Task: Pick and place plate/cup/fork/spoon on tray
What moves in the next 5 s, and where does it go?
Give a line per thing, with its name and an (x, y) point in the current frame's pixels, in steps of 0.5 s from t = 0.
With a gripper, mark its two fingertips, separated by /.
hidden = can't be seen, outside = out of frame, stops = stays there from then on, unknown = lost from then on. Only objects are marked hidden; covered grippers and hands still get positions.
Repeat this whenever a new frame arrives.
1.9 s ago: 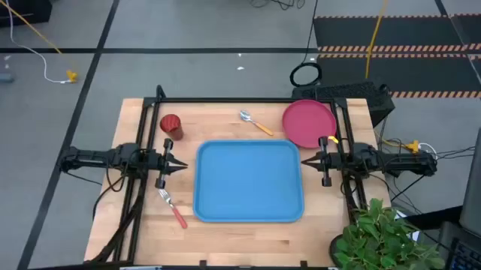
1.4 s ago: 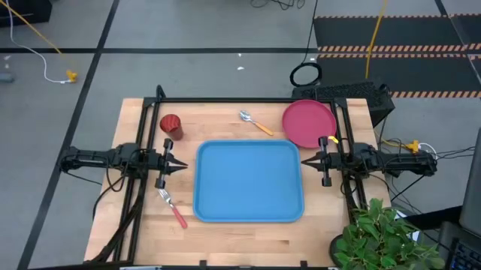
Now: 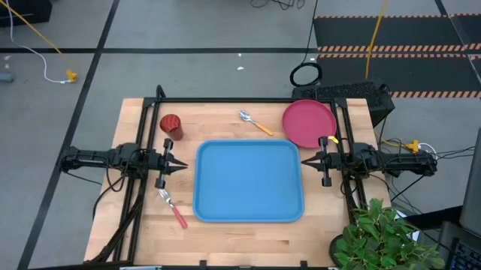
robot's left gripper: (188, 166)/(187, 168) (188, 166)/(187, 168) (188, 166)/(187, 168) (188, 166)/(187, 168) (188, 166)/(187, 168) (187, 165)/(186, 167) (177, 155)/(176, 157) (171, 142)/(171, 145) (189, 135)/(189, 138) (189, 127)/(189, 129) (186, 127)/(187, 130)
robot's right gripper: (301, 163)/(301, 163) (301, 164)/(301, 164) (301, 164)/(301, 164) (301, 164)/(301, 164) (301, 163)/(301, 163) (301, 163)/(301, 163) (301, 163)/(301, 163) (301, 163)/(301, 163) (304, 160)/(304, 160) (313, 145)/(313, 145) (292, 140)/(292, 140)

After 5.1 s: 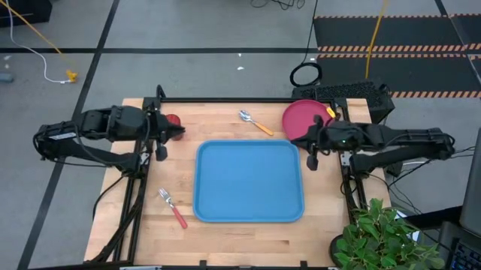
red translucent cup: (171, 127) (171, 127) (171, 127) (171, 127) (172, 127) (172, 126) hidden (201, 135) (206, 143) (209, 150) (208, 152)
robot's left gripper: (186, 129)/(186, 131) (182, 128)/(183, 129) (173, 124)/(177, 130) (174, 121)/(181, 128) (177, 125)/(181, 129) (181, 129)/(181, 130) (182, 138)/(182, 138) (200, 139)/(200, 140) (204, 155)/(203, 156) (204, 162)/(204, 162) (204, 163)/(204, 164)

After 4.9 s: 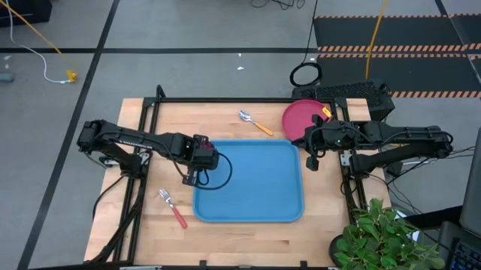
robot's left gripper: (203, 162)/(203, 163) (207, 162)/(207, 162) (208, 162)/(208, 163) (207, 157)/(207, 159) (206, 155)/(205, 160) (208, 146)/(207, 156) (217, 146)/(217, 156) (224, 140)/(225, 151) (218, 133)/(219, 143) stops
robot's right gripper: (292, 142)/(292, 142) (292, 142)/(292, 142) (292, 142)/(292, 142) (292, 142)/(292, 142) (292, 142)/(292, 142) (292, 142)/(292, 142) (289, 146)/(289, 146) (293, 150)/(294, 148) (295, 154)/(298, 145) (297, 153)/(301, 144) (299, 153)/(302, 146)

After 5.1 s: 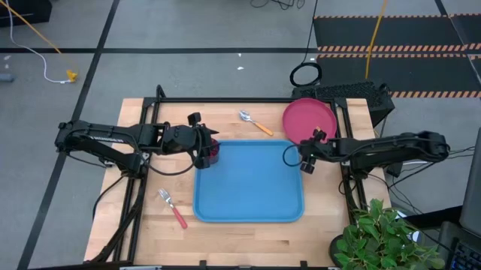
pink plate: (310, 122) (310, 119) (309, 124) (309, 124) (311, 122) (303, 122) (291, 124) (278, 131) (266, 145) (254, 159) (248, 170)
robot's right gripper: (299, 152)/(302, 145) (300, 148)/(303, 142) (299, 148)/(302, 141) (302, 147)/(304, 143) (302, 145)/(302, 145) (295, 145)/(295, 145) (285, 149)/(285, 149) (279, 159)/(279, 159) (271, 174)/(271, 174) (258, 189)/(258, 189) (255, 199)/(255, 199)

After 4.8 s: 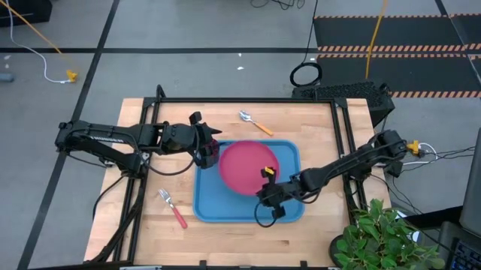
pink plate: (249, 168) (247, 174) (243, 177) stops
robot's left gripper: (222, 132)/(224, 142) (223, 133)/(226, 143) (225, 133)/(228, 143) (225, 133)/(228, 143) (225, 136)/(228, 146) (209, 180)/(208, 191) (180, 193)/(177, 203) (175, 199)/(171, 208) (174, 201)/(170, 210) (175, 201)/(170, 209) (175, 203)/(174, 204)
robot's right gripper: (256, 195)/(256, 195) (255, 200)/(255, 200) (251, 205)/(251, 205) (250, 206)/(250, 205) (253, 204)/(253, 202) (263, 194)/(262, 193) (262, 192)/(261, 191) (261, 190)/(260, 188) (261, 190)/(260, 189) (261, 190)/(260, 189) (256, 191)/(255, 189)

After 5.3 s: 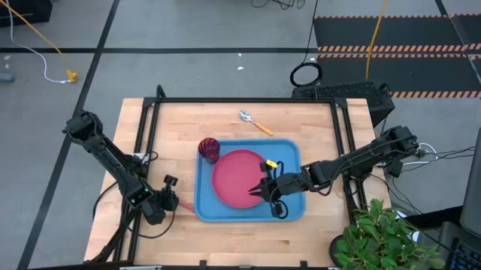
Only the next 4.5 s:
fork with pink handle: (177, 201) (178, 202) (178, 202) (179, 202) (181, 208) (183, 212) (186, 217) (192, 216) (201, 200) (210, 187)
robot's left gripper: (178, 200)/(177, 202) (176, 205)/(176, 205) (180, 202)/(179, 204) (179, 198)/(176, 206) (179, 206)/(178, 210) (178, 212)/(177, 213) (180, 217)/(179, 219) (189, 213)/(189, 215) (200, 197)/(199, 199) (208, 186)/(208, 187)
robot's right gripper: (249, 192)/(249, 190) (247, 189)/(247, 187) (247, 189)/(247, 187) (248, 189)/(248, 187) (248, 189)/(248, 187) (248, 189)/(248, 187) (248, 189)/(248, 187) (234, 188)/(234, 184) (221, 204)/(222, 193) (224, 197)/(225, 187)

